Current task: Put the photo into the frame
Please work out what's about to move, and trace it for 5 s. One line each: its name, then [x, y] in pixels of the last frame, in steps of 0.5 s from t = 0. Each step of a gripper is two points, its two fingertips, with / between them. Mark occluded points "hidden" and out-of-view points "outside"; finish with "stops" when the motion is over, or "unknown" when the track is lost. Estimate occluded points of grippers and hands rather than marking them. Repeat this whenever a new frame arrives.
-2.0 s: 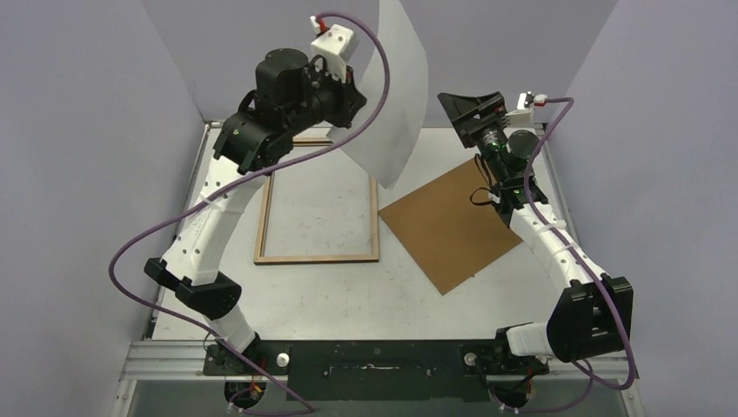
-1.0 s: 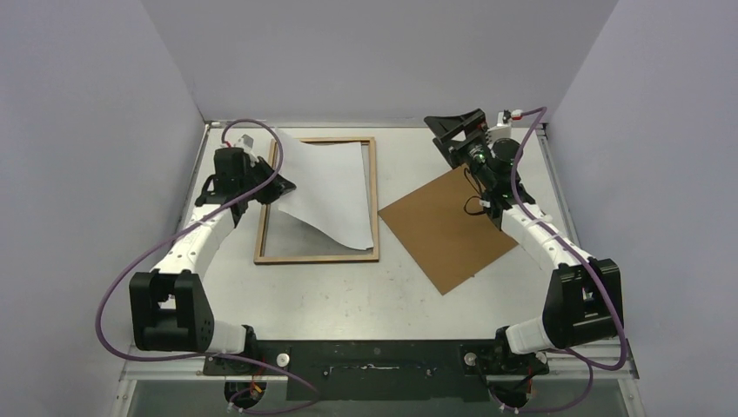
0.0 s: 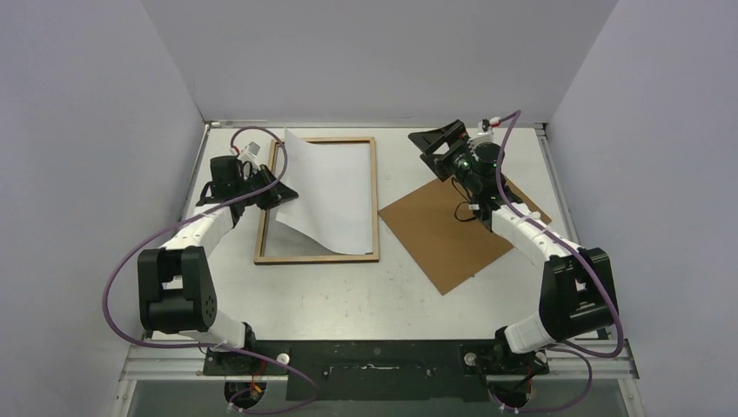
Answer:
robot's left gripper: [296, 194]/[297, 193] [291, 197]/[295, 194] [288, 200]/[292, 197] [278, 210]/[294, 200] [257, 203]/[280, 193] [248, 207]/[268, 197] [256, 212]/[272, 202] [259, 215]/[271, 207] [252, 211]/[268, 201] [289, 160]/[318, 158] [380, 176]/[402, 180]
robot's right gripper: [410, 135]/[422, 155] [404, 141]/[418, 160] [405, 142]/[418, 161] [403, 146]/[418, 165] [403, 147]/[418, 166] [383, 164]/[406, 178] [368, 208]/[391, 215] [353, 220]/[375, 225] [363, 215]/[386, 221] [461, 179]/[483, 200] [496, 227]/[514, 255]

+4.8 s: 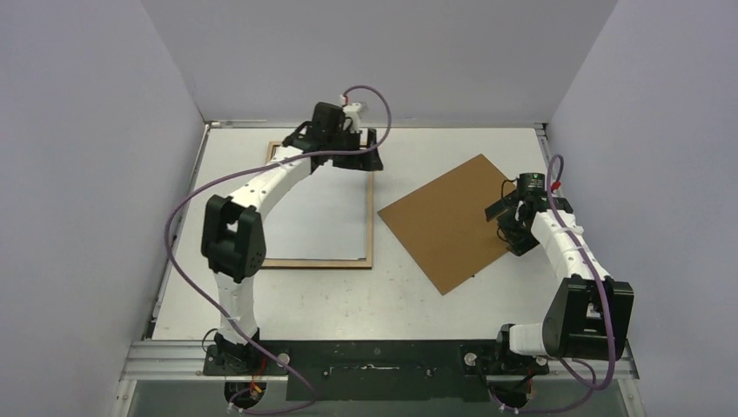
robot's left gripper: [359, 164]/[381, 166] [388, 176]/[408, 181] [392, 191]/[412, 199] [394, 196]/[407, 200] [390, 195]/[399, 197] [403, 200]/[411, 201] [385, 194]/[401, 197] [381, 193]/[397, 197] stops
robot's right gripper: [489, 221]/[509, 248] [487, 239]/[506, 269] [476, 246]/[494, 275] [470, 231]/[483, 261] [468, 226]/[480, 255] [466, 227]/[478, 256] [468, 232]/[482, 261] [467, 237]/[482, 266] [461, 230]/[473, 259] [465, 229]/[476, 258] [467, 228]/[477, 257]

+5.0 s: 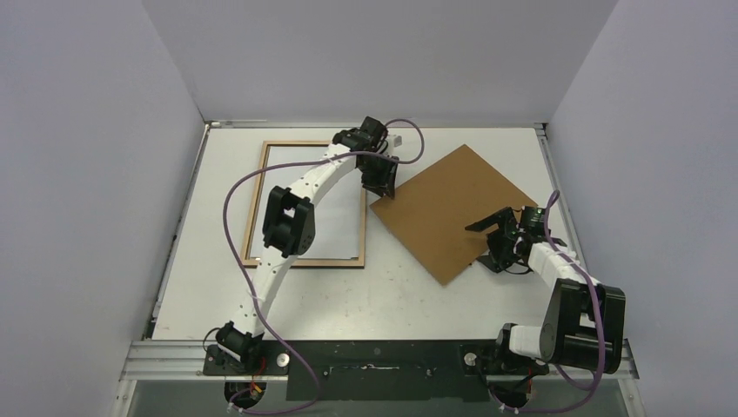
brown backing board: [454, 211] [435, 207] [432, 208] [429, 208] [428, 208] [428, 208] [428, 208] [428, 206] [427, 204] [425, 194] [419, 184]
robot's left gripper: [385, 196]/[395, 198] [367, 190]/[376, 191] [351, 191]/[367, 194] [354, 219]/[377, 222] [370, 236]/[391, 227] [376, 247]/[395, 234] [389, 251]/[403, 239] [395, 250]/[401, 241] [393, 249]/[395, 248] [386, 228]/[388, 227] [381, 206]/[382, 205]
robot's right gripper: [466, 228]/[477, 257] [443, 230]/[457, 257] [442, 227]/[459, 253] [445, 232]/[462, 257] [445, 234]/[462, 259] [446, 237]/[463, 263] [445, 238]/[461, 263] [444, 241]/[461, 265] [445, 244]/[461, 268] [450, 247]/[471, 270] [430, 242]/[456, 258]

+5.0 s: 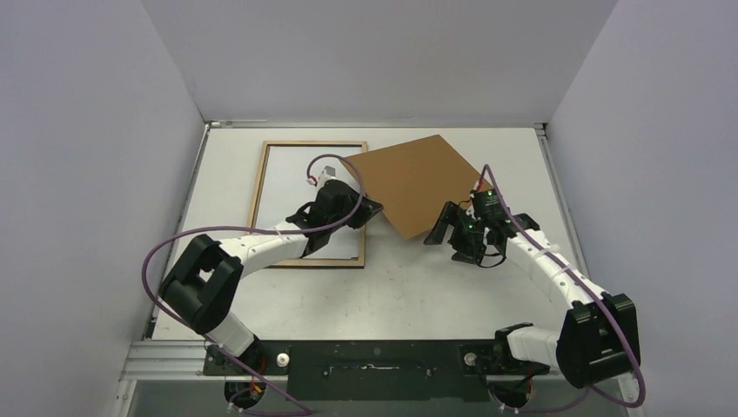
brown backing board: [419, 183] [410, 182] [400, 180] [396, 179] [392, 174] [392, 173] [394, 170] [392, 162] [411, 142] [422, 138] [436, 143]
robot's left gripper: [380, 207]/[381, 205] [373, 205]/[374, 203] [370, 209]/[371, 207] [367, 200]/[368, 198] [367, 188]/[369, 186] [364, 184]/[365, 182] [364, 178]/[365, 176] [361, 148]/[369, 136] [350, 127]/[362, 114] [338, 129]/[352, 117] [344, 146]/[361, 135]
robot's right gripper: [426, 242]/[454, 257] [422, 229]/[447, 248] [431, 222]/[455, 243] [451, 214]/[480, 226] [431, 224]/[461, 208] [424, 221]/[447, 198] [430, 206]/[433, 204] [432, 201]/[434, 199] [438, 185]/[441, 183] [443, 166]/[446, 165] [456, 155]/[459, 155]

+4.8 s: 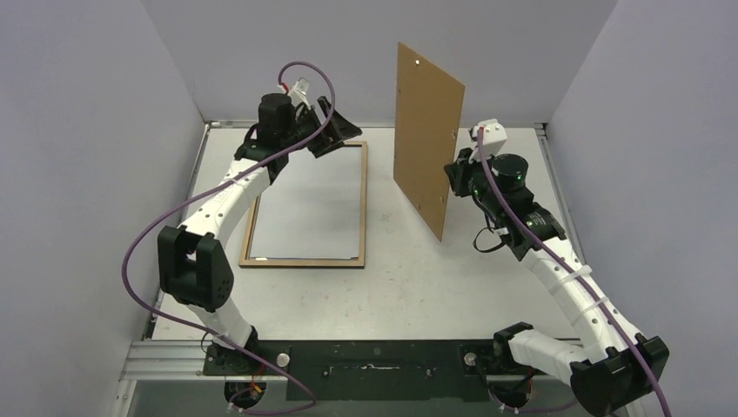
brown backing board: [427, 139] [455, 151] [457, 180] [444, 205] [442, 206] [440, 206] [439, 204] [439, 201] [441, 200] [453, 199] [467, 191]
robot's left gripper: [344, 142]/[360, 130] [346, 157]/[363, 146] [362, 187]/[379, 177] [378, 192]/[399, 194] [411, 211]/[419, 244] [424, 249]/[427, 267] [421, 237]/[422, 240] [426, 235]/[428, 238] [426, 237]/[428, 240] [426, 218]/[440, 242] [403, 197]/[432, 230]
robot's right gripper: [448, 165]/[451, 165] [470, 156]/[473, 157] [478, 181]/[481, 183] [480, 198]/[482, 201] [481, 201]/[483, 204] [480, 203]/[483, 206] [480, 200]/[484, 206] [475, 206]/[483, 219] [476, 208]/[478, 213] [484, 192]/[485, 195] [498, 174]/[501, 177]

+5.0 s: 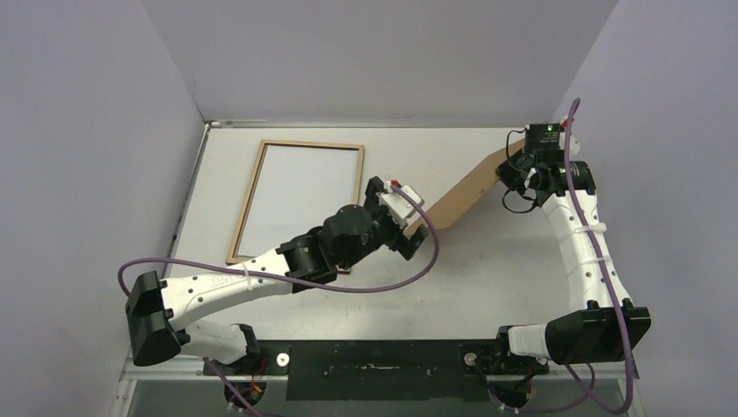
white photo sheet: [301, 204] [301, 204] [301, 204] [301, 204] [307, 204] [315, 204] [342, 207] stops
wooden picture frame: [301, 205] [301, 205] [301, 205] [301, 205] [307, 205] [315, 205] [342, 208] stops
brown backing board: [468, 190] [474, 166] [444, 132] [430, 123] [416, 123] [400, 124] [374, 164] [366, 179] [352, 191] [348, 192] [344, 192]
robot's left gripper: [398, 194]/[429, 226] [315, 170]/[351, 180] [234, 188]/[265, 175] [236, 199]/[258, 188] [243, 198]/[260, 189] [259, 195]/[268, 189] [286, 202]/[294, 195] [286, 197]/[297, 187] [285, 201]/[294, 193] stops
robot's right gripper: [499, 172]/[502, 175] [494, 157]/[497, 159] [471, 121]/[473, 123] [461, 116]/[463, 117] [460, 115]/[462, 117] [438, 118]/[440, 120] [410, 147]/[412, 149] [401, 159]/[403, 161] [386, 167]/[387, 168] [381, 168]/[383, 170] [377, 173]/[378, 174]

